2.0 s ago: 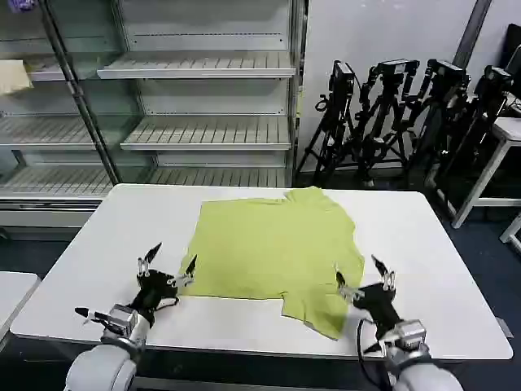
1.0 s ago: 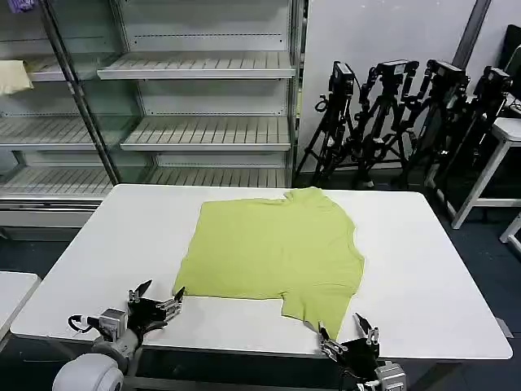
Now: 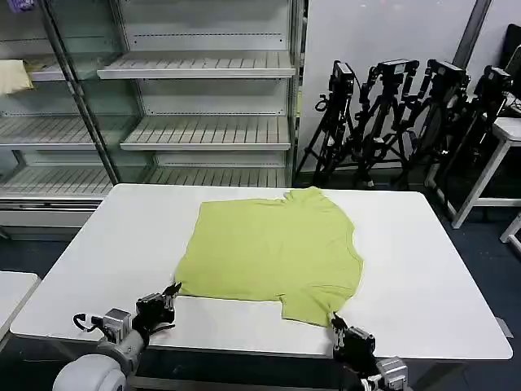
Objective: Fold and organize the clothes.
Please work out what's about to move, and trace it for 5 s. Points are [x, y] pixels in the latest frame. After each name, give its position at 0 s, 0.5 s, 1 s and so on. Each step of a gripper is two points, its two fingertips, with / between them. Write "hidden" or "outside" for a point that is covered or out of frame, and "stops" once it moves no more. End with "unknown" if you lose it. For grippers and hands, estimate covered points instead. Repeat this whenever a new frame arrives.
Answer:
lime green T-shirt: [275, 253] [275, 244] [275, 233] [275, 231] [275, 231] [275, 232] [276, 233] [274, 245] [273, 270] [274, 279] [274, 279]
robot's left gripper: [178, 282]/[179, 282] [189, 253]/[189, 253] [195, 237]/[195, 237] [181, 231]/[205, 233] [170, 230]/[196, 233] [189, 245]/[189, 245] [194, 254]/[194, 254] [185, 265]/[185, 265] [162, 288]/[187, 296] [150, 272]/[181, 283] [170, 240]/[198, 250]
robot's right gripper: [332, 306]/[332, 306] [330, 262]/[330, 262] [330, 235]/[330, 235] [313, 233]/[338, 226] [329, 238]/[354, 232] [354, 256]/[354, 256] [353, 263]/[353, 263] [354, 275]/[354, 275] [351, 304]/[380, 296] [365, 291]/[399, 283] [341, 228]/[371, 223]

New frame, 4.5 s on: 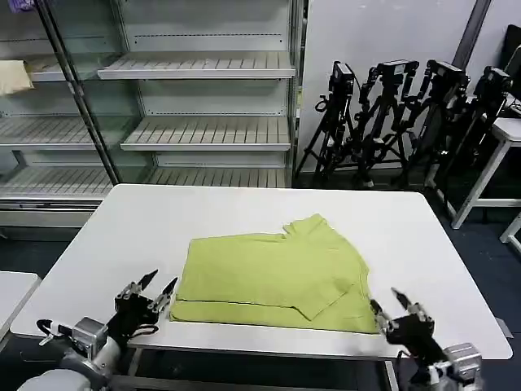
lime green T-shirt: [274, 279] [274, 279] [274, 279] [274, 279] [273, 278] [271, 277] [271, 277] [268, 285] [266, 291] [265, 296] [265, 299]
robot's left gripper: [150, 272]/[181, 283] [170, 240]/[198, 250] [186, 225]/[211, 232] [185, 228]/[208, 234] [198, 236]/[198, 236] [200, 237]/[200, 237] [198, 233]/[198, 233] [195, 248]/[196, 248] [187, 254]/[187, 254] [181, 259]/[181, 259] [163, 269]/[191, 280]
robot's right gripper: [365, 291]/[399, 283] [341, 228]/[371, 223] [321, 206]/[346, 203] [312, 212]/[336, 209] [321, 216]/[321, 216] [318, 216]/[318, 216] [323, 212]/[323, 212] [330, 233]/[330, 233] [339, 251]/[339, 251] [339, 258]/[339, 258] [326, 262]/[353, 256]

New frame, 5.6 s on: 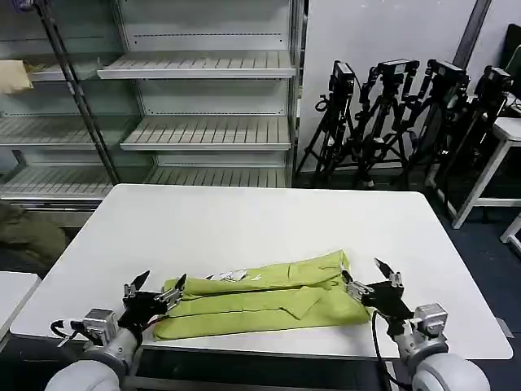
lime green T-shirt: [265, 300] [265, 300] [265, 300] [266, 299] [257, 298] [208, 295] [202, 293] [207, 291] [212, 290] [216, 289] [217, 290]
robot's left gripper: [153, 269]/[184, 273] [151, 288]/[182, 284] [156, 298]/[186, 292] [174, 297]/[175, 297] [176, 298]/[177, 298] [135, 289]/[135, 289] [81, 256]/[81, 256] [141, 243]/[141, 243] [203, 255]/[203, 255] [228, 253]/[228, 253] [226, 246]/[256, 254]
robot's right gripper: [342, 263]/[372, 257] [351, 265]/[383, 258] [355, 266]/[386, 259] [354, 268]/[385, 261] [351, 270]/[383, 263] [348, 269]/[379, 262] [349, 268]/[380, 260] [358, 268]/[390, 261] [365, 266]/[398, 260] stops

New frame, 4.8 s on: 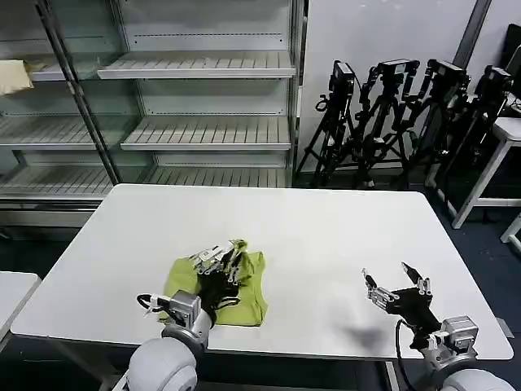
lime green T-shirt: [217, 289] [217, 291] [217, 291] [217, 291] [217, 291] [214, 290] [159, 279] [90, 267] [111, 274] [162, 286] [192, 286]
robot's left gripper: [218, 247]/[249, 257] [228, 239]/[259, 244] [174, 254]/[205, 255] [159, 273]/[189, 271] [175, 279]/[176, 279] [180, 280]/[180, 280] [164, 271]/[165, 271] [61, 234]/[62, 234] [87, 238]/[87, 238] [189, 267]/[189, 267] [238, 257]/[239, 258]
robot's right gripper: [366, 267]/[399, 261] [367, 266]/[400, 261] [366, 263]/[399, 257] [368, 263]/[400, 257] [367, 263]/[400, 257] [367, 263]/[399, 258] [364, 262]/[397, 256] [357, 261]/[388, 255] [355, 265]/[386, 258] [360, 262]/[392, 256] [365, 251]/[397, 245]

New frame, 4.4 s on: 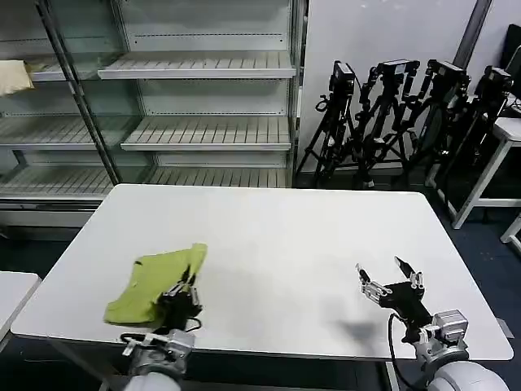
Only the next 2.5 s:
lime green T-shirt: [156, 286] [186, 286] [215, 285] [239, 285] stops
robot's left gripper: [178, 270]/[178, 270] [228, 258]/[229, 258] [259, 252]/[290, 257] [232, 223]/[263, 228] [149, 213]/[181, 222] [129, 207]/[161, 218]
robot's right gripper: [359, 263]/[391, 257] [363, 256]/[395, 249] [365, 235]/[397, 229] [357, 233]/[388, 226] [335, 233]/[365, 226] [324, 231]/[353, 223]

